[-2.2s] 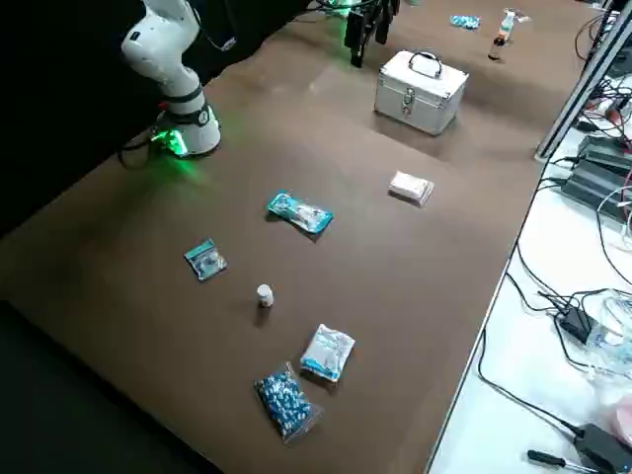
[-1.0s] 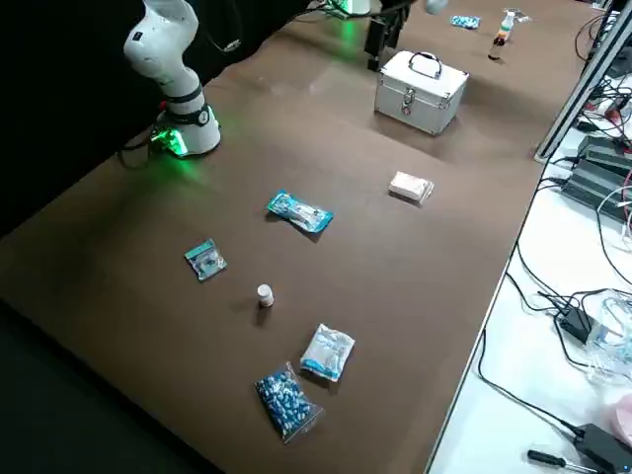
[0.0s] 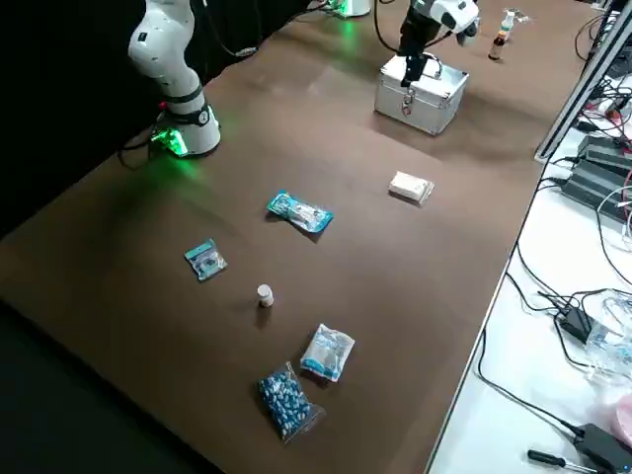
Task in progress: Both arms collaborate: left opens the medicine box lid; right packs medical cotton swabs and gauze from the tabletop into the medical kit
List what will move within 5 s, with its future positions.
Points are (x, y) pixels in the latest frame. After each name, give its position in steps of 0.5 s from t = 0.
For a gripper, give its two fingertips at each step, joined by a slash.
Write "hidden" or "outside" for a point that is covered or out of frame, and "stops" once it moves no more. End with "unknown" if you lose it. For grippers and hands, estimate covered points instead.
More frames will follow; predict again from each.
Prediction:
silver medicine box lid: (424, 76) (424, 76) (424, 76) (424, 76) (424, 76) (424, 76) (426, 68) (428, 60) (436, 51) (443, 42) (445, 42)
robot's left gripper: (463, 11)/(470, 7) (441, 49)/(445, 44) (434, 61)/(437, 57) (431, 62)/(432, 60) (430, 62)/(431, 61) (432, 58)/(433, 57) (434, 53)/(435, 52) (441, 41)/(442, 40) (447, 34)/(448, 33) (453, 30)/(456, 27) (481, 8)/(486, 0)
robot's right gripper: (405, 85)/(402, 57) (422, 81)/(405, 56) (426, 99)/(400, 85) (420, 106)/(394, 96) (412, 105)/(389, 93) (414, 100)/(393, 88) (415, 100)/(395, 89) (413, 98)/(398, 91) stops

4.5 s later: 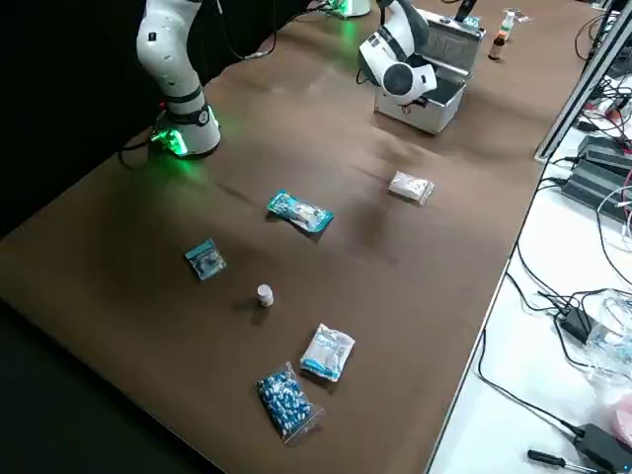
robot's left gripper: (455, 30)/(457, 26) (483, 7)/outside outside outside outside outside stops
robot's right gripper: (413, 98)/(402, 93) (413, 98)/(402, 93) (413, 98)/(402, 93) (430, 100)/(413, 95) (443, 95)/(421, 88) (440, 84)/(416, 63) (421, 95)/(411, 62) (391, 111)/(403, 81) (346, 157)/(361, 135) (314, 194)/(326, 178) (305, 207)/(314, 195)

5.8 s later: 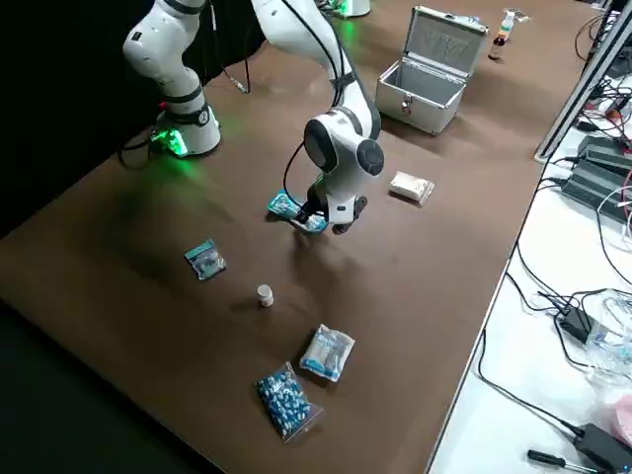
blue cotton swab packet: (299, 212) (299, 212) (299, 211) (302, 209) (309, 202) (350, 157) (379, 124) hidden hidden hidden hidden
robot's right gripper: (301, 217)/(309, 208) (301, 217)/(306, 211) (302, 216)/(305, 212) (304, 214)/(304, 214) (312, 207)/(312, 207) (347, 173)/(347, 173) (389, 112)/(389, 112) (416, 72)/(416, 72) (419, 78)/(421, 75) (417, 88)/(429, 73) (421, 128)/(432, 112)

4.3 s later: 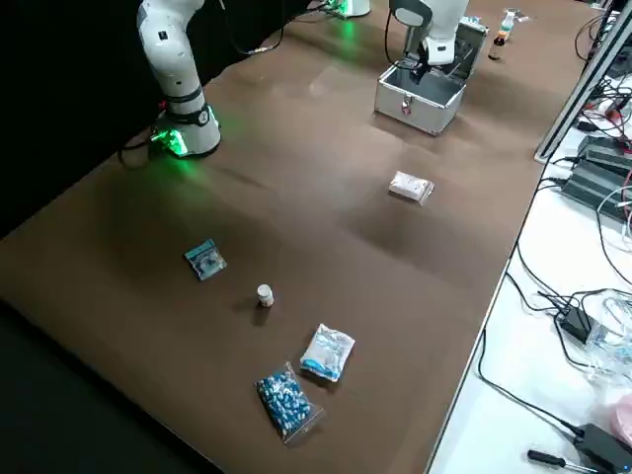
white gauze packet: (411, 188) (411, 188) (411, 188) (411, 188) (411, 188) (411, 186) (412, 183) (418, 146) (426, 86) hidden hidden
robot's right gripper: (417, 82)/(428, 70) (423, 111)/(435, 96) (412, 166)/(420, 144) (407, 192)/(415, 171) (404, 194)/(412, 174) (403, 191)/(410, 176) (405, 187)/(410, 178) (415, 151)/(421, 143) (424, 77)/(431, 69) (410, 71)/(422, 57) (414, 80)/(428, 65)

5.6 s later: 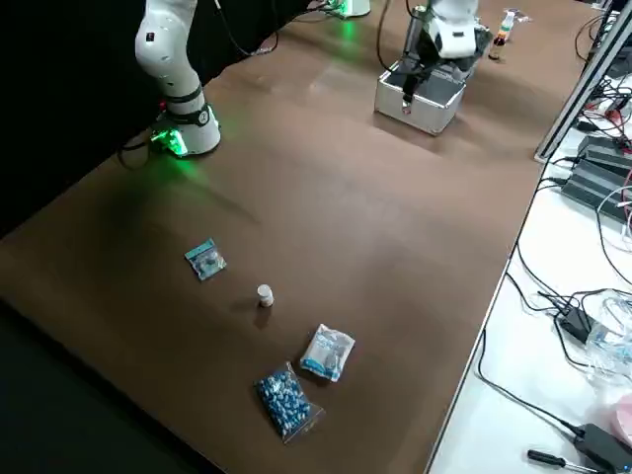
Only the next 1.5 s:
robot's right gripper: (407, 97)/(422, 77) (377, 84)/(399, 58) (370, 72)/(392, 47) (366, 51)/(388, 26)

